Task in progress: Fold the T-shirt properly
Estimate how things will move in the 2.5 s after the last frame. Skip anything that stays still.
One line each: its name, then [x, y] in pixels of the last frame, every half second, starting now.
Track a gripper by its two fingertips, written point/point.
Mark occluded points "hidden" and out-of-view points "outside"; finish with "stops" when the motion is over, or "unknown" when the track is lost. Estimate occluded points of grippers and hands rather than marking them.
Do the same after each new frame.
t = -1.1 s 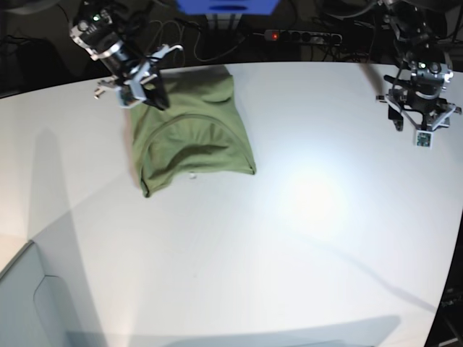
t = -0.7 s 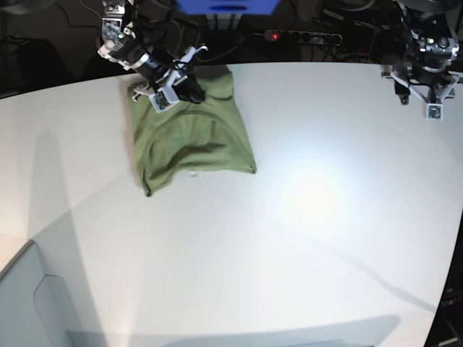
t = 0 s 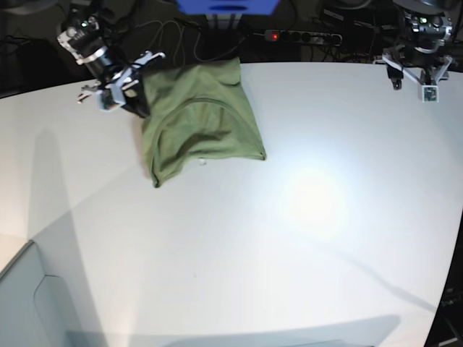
robot's left gripper: [431, 85]/[408, 86] [424, 79]/[402, 81] [401, 51]/[401, 51] [344, 12]/[344, 12] [311, 15]/[311, 15] [318, 12]/[318, 12]
robot's right gripper: [140, 116]/[139, 117] [142, 94]/[141, 94] [117, 74]/[116, 75] [135, 24]/[134, 24] [155, 29]/[154, 29] [136, 23]/[135, 23]

